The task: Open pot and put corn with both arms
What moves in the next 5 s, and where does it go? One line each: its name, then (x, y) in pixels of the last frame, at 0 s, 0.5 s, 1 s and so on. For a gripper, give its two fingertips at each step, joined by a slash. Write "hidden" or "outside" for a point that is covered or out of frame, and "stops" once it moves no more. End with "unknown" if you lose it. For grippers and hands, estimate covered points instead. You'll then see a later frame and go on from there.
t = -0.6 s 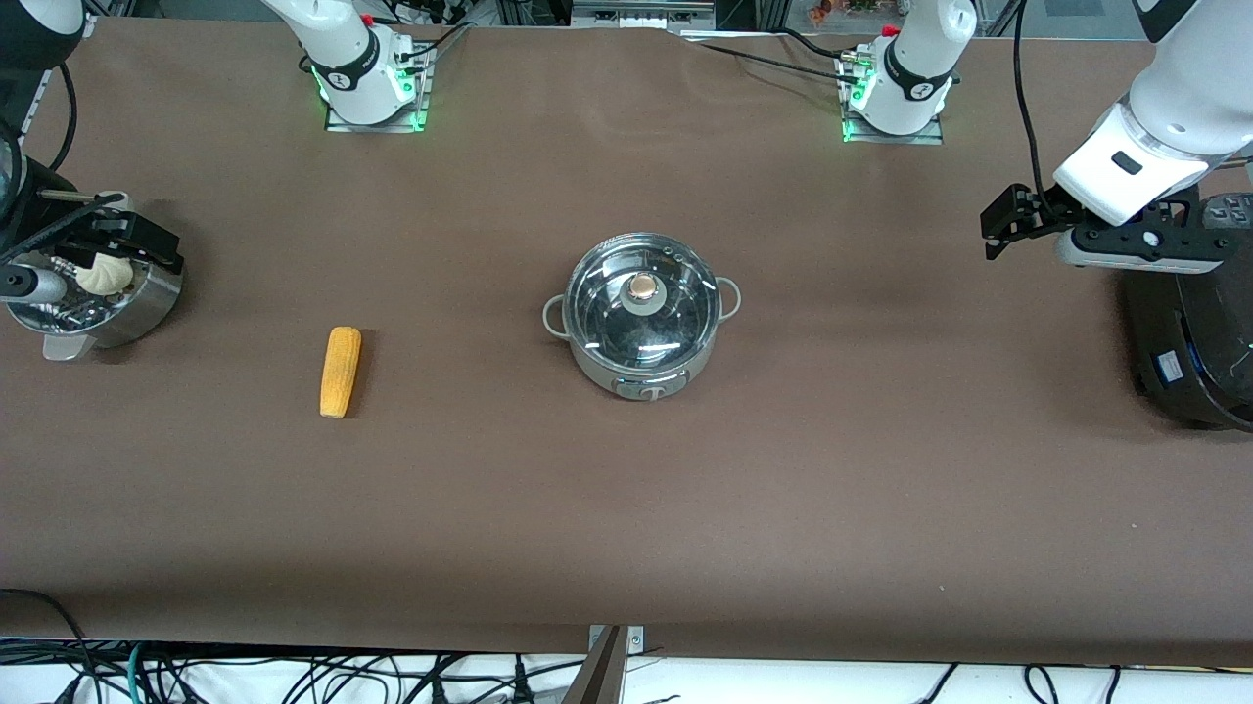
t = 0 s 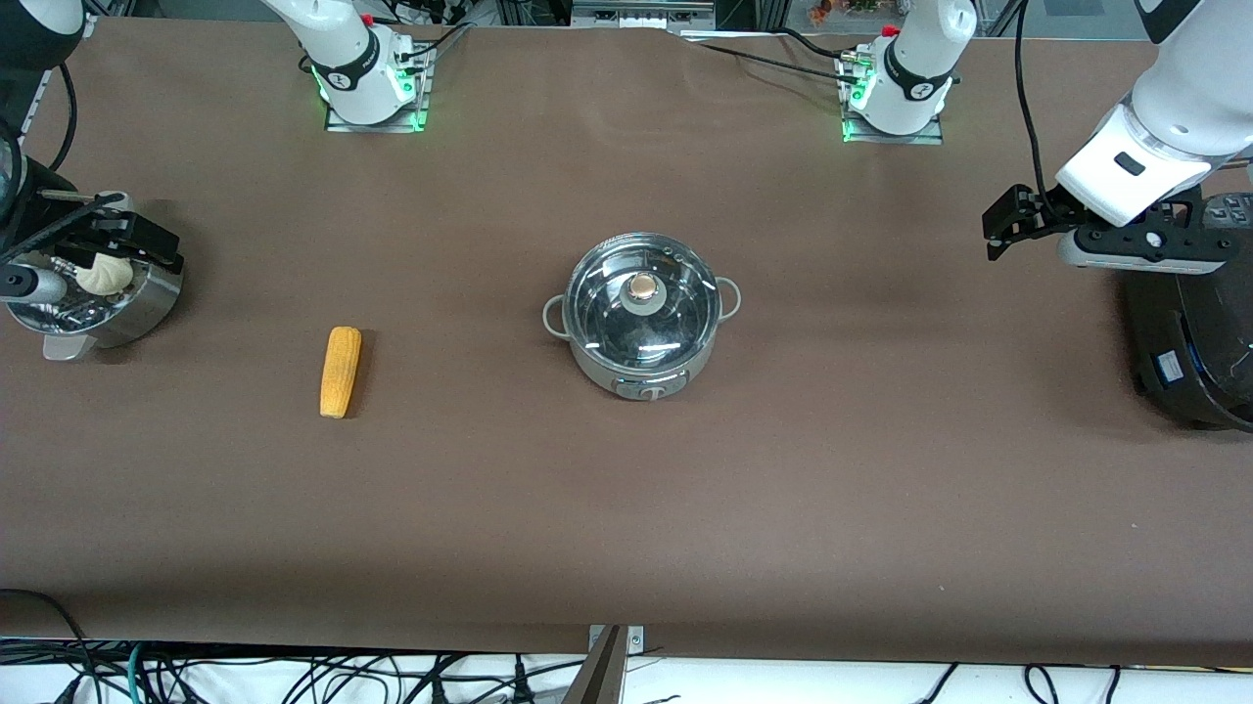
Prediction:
glass pot lid with knob: (642, 301) (642, 301) (642, 301) (642, 301) (642, 301) (642, 301) (642, 301) (642, 301) (645, 303) (707, 303) (881, 324)
robot's left gripper: (993, 252)/(1075, 258) (993, 252)/(1075, 258) (992, 250)/(1074, 256) (985, 244)/(1064, 252) (910, 236)/(982, 249) (690, 241)/(756, 252) (627, 268)/(684, 283) (622, 277)/(674, 292) (630, 283)/(658, 292) (670, 281)/(702, 288) (914, 305)/(953, 310)
robot's right gripper: (95, 261)/(176, 267) (95, 261)/(176, 267) (95, 261)/(176, 267) (95, 261)/(176, 267) (95, 261)/(176, 267) (99, 264)/(179, 269) (177, 330)/(246, 333) (276, 376)/(332, 376) (306, 377)/(357, 377) (322, 375)/(369, 375) (336, 374)/(359, 374)

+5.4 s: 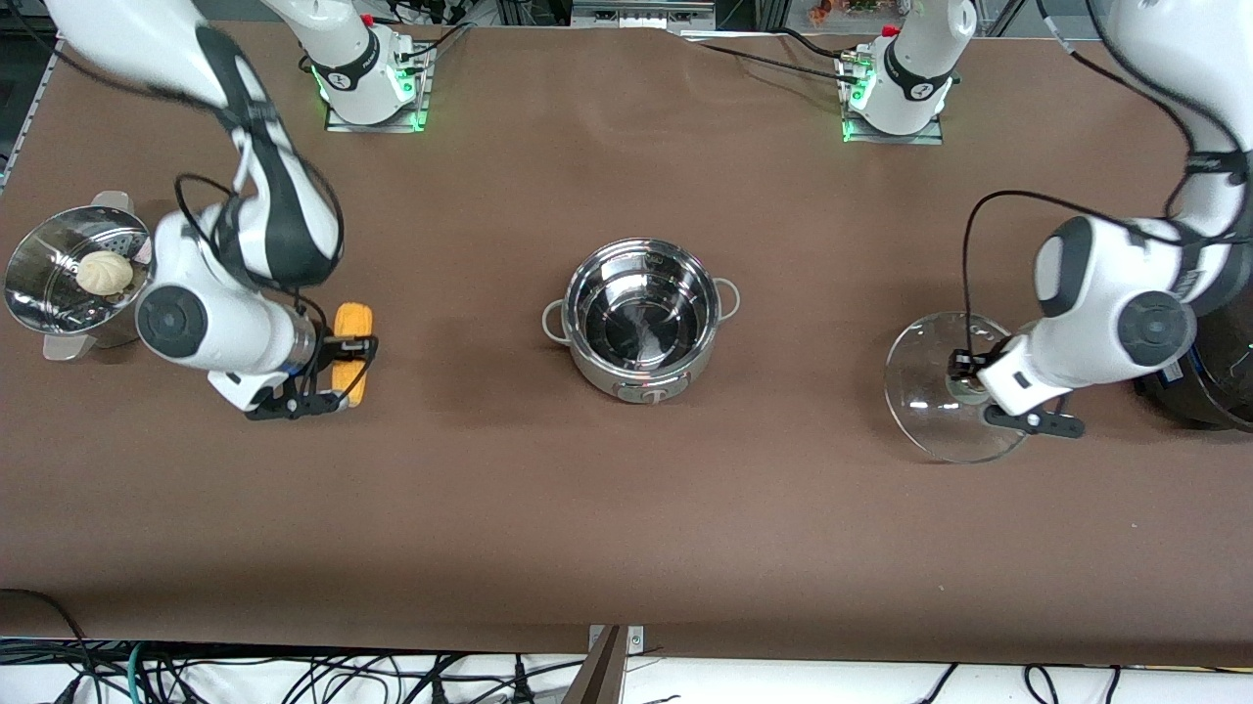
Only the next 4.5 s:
yellow corn cob: (350, 354) (478, 269) (531, 287) (583, 305) (634, 323) stops
glass pot lid with knob: (959, 387) (920, 377) stops
robot's left gripper: (959, 373)/(990, 378) (917, 364)/(947, 370) (990, 319)/(1061, 330) (1066, 258)/(1155, 267) (1046, 283)/(1125, 288) (1048, 274)/(1129, 280) stops
robot's right gripper: (343, 359)/(365, 357) (473, 273)/(497, 271) (633, 269)/(655, 266) (634, 307)/(654, 305) (630, 319)/(649, 317) (625, 322)/(650, 320) (608, 315)/(662, 309) (402, 259)/(478, 266) (166, 323)/(240, 343) (94, 277)/(164, 304)

